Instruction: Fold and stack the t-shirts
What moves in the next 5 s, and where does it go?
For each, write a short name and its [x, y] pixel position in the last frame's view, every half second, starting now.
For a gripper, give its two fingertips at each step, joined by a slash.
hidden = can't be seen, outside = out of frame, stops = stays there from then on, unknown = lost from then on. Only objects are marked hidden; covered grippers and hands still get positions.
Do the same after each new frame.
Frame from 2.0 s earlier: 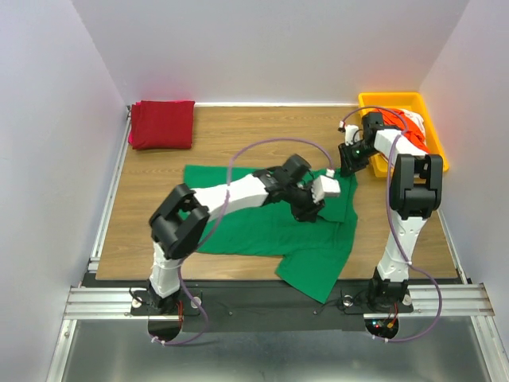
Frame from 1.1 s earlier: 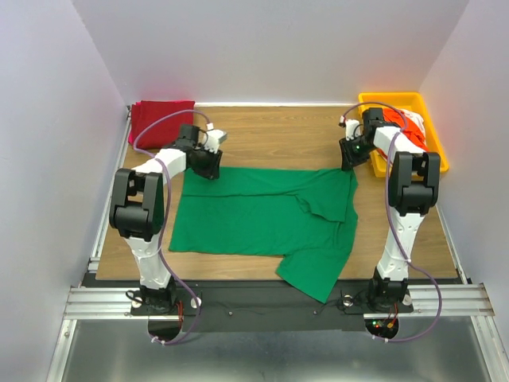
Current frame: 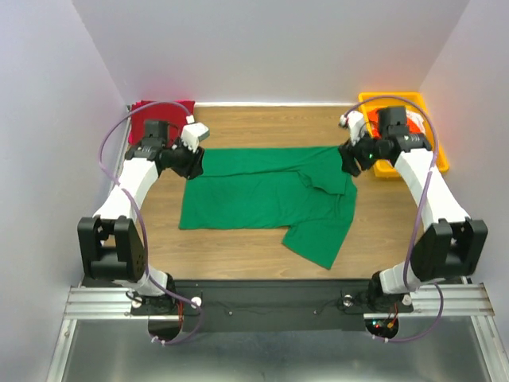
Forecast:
green t-shirt: [274, 196] [274, 196] [274, 196] [273, 196] [273, 196] [272, 194] [270, 187] [270, 180] stops
left gripper: [188, 178]/[201, 173] [181, 228]/[195, 223] [180, 233]/[192, 229] [178, 234]/[186, 231] [176, 235]/[178, 233] [174, 223]/[176, 222] [177, 198]/[180, 197] [183, 183]/[186, 183] [187, 184]/[190, 184] [186, 181]/[191, 181] [184, 176]/[193, 175]
right gripper: [344, 169]/[355, 175] [344, 242]/[355, 244] [340, 234]/[351, 238] [341, 239]/[349, 242] [348, 238]/[352, 240] [350, 223]/[353, 225] [345, 200]/[349, 201] [342, 182]/[346, 183] [340, 179]/[344, 179] [339, 175]/[345, 174] [339, 172]/[348, 170]

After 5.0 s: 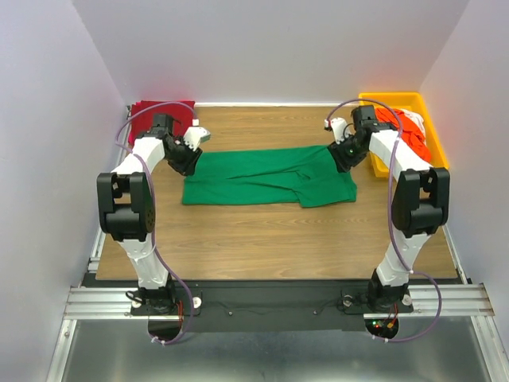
green t-shirt: [270, 177] [270, 177] [272, 198] stops
left gripper: [184, 175]/[192, 174] [185, 189]/[195, 187] [183, 212]/[193, 210] [231, 202]/[249, 196] [286, 243]/[308, 242] [296, 243]/[310, 242] [294, 242]/[309, 241] [292, 241]/[307, 242] [293, 240]/[305, 240] [290, 232]/[296, 232] [292, 192]/[297, 192]
right gripper: [339, 171]/[348, 169] [336, 187]/[345, 185] [344, 208]/[352, 206] [349, 214]/[360, 212] [355, 222]/[365, 221] [353, 223]/[363, 220] [353, 223]/[363, 220] [353, 223]/[363, 220] [353, 223]/[363, 220] [352, 220]/[362, 218] [357, 193]/[367, 190]

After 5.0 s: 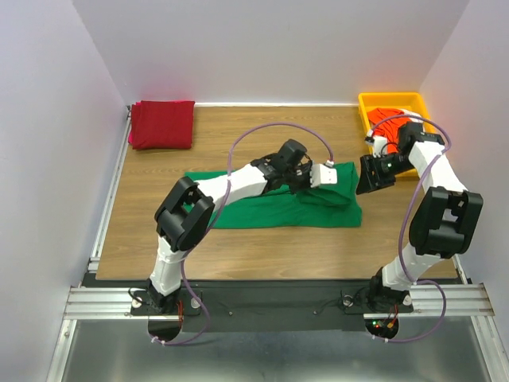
left gripper: [292, 192]/[297, 192] [284, 184]/[290, 182] [280, 180]/[290, 178] [278, 178]/[290, 176] [283, 184]/[296, 181] stops
right gripper: [357, 193]/[367, 190] [357, 192]/[366, 189] [350, 191]/[360, 189] [336, 182]/[347, 183] [329, 183]/[339, 184] [331, 181]/[341, 181] [332, 180]/[345, 181] [328, 183]/[344, 185] [326, 186]/[342, 188] [329, 185]/[335, 184] [331, 183]/[336, 183]

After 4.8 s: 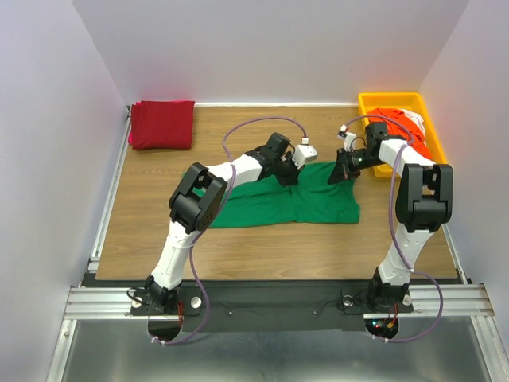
green t-shirt: [272, 196] [272, 196] [272, 196] [270, 188] [264, 173] [269, 174] [277, 187] [286, 210] [285, 201] [285, 194] [281, 188]
left gripper: [285, 185]/[295, 183] [284, 181]/[293, 177] [280, 187]/[290, 185] [231, 170]/[241, 166] [208, 191]/[217, 189] [220, 204]/[231, 200] [240, 225]/[252, 222] [255, 234]/[267, 235] [240, 190]/[251, 190] [248, 170]/[258, 170] [248, 164]/[256, 164]
right gripper: [328, 183]/[333, 182] [334, 184]/[340, 184] [332, 184]/[340, 185] [327, 166]/[333, 167] [303, 134]/[309, 139] [309, 136]/[316, 147] [317, 141]/[323, 155] [318, 147]/[323, 158] [303, 141]/[307, 149] [298, 139]/[301, 145] [296, 142]/[300, 146]

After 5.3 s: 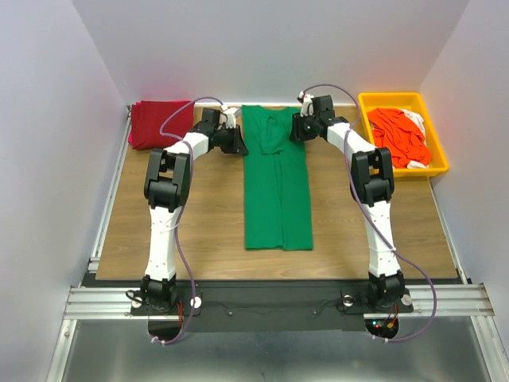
green t-shirt: [276, 179] [277, 175] [278, 171] [278, 170] [278, 170] [278, 170] [278, 166] [277, 174] [276, 185] [277, 178] [276, 172]
left gripper: [240, 153]/[247, 154] [226, 147]/[238, 138] [212, 140]/[230, 122] [227, 219]/[249, 212] [232, 245]/[257, 245] [237, 241]/[260, 241] [239, 229]/[244, 228] [237, 230]/[241, 229] [235, 232]/[239, 230] [239, 198]/[247, 195] [238, 181]/[260, 176]
right gripper: [290, 138]/[296, 141] [299, 126]/[310, 136] [308, 115]/[324, 131] [307, 209]/[328, 217] [303, 240]/[326, 243] [302, 242]/[322, 243] [303, 228]/[309, 227] [304, 231]/[308, 230] [305, 238]/[309, 236] [302, 201]/[310, 202] [298, 181]/[319, 187]

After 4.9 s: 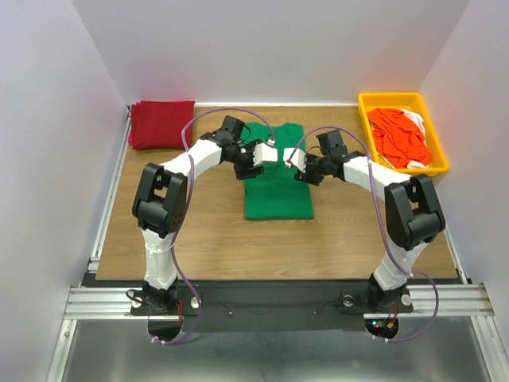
green t-shirt: [276, 172] [276, 172] [276, 172] [275, 170] [273, 167] [276, 196] [278, 206] [273, 196] [275, 208] [278, 235] [278, 235]
left gripper: [239, 178]/[261, 173] [233, 193]/[254, 188] [239, 222]/[260, 218] [236, 216]/[244, 214] [232, 203]/[236, 201] [229, 223]/[233, 221] [243, 197]/[247, 197] [240, 178]/[244, 178] [238, 192]/[242, 193] [226, 213]/[238, 216] [243, 201]/[261, 203]
right gripper: [296, 177]/[317, 184] [305, 196]/[325, 200] [302, 220]/[325, 223] [307, 216]/[315, 216] [307, 201]/[311, 201] [320, 216]/[325, 219] [313, 196]/[317, 197] [300, 179]/[304, 179] [299, 186]/[303, 185] [311, 211]/[320, 210] [295, 190]/[312, 187]

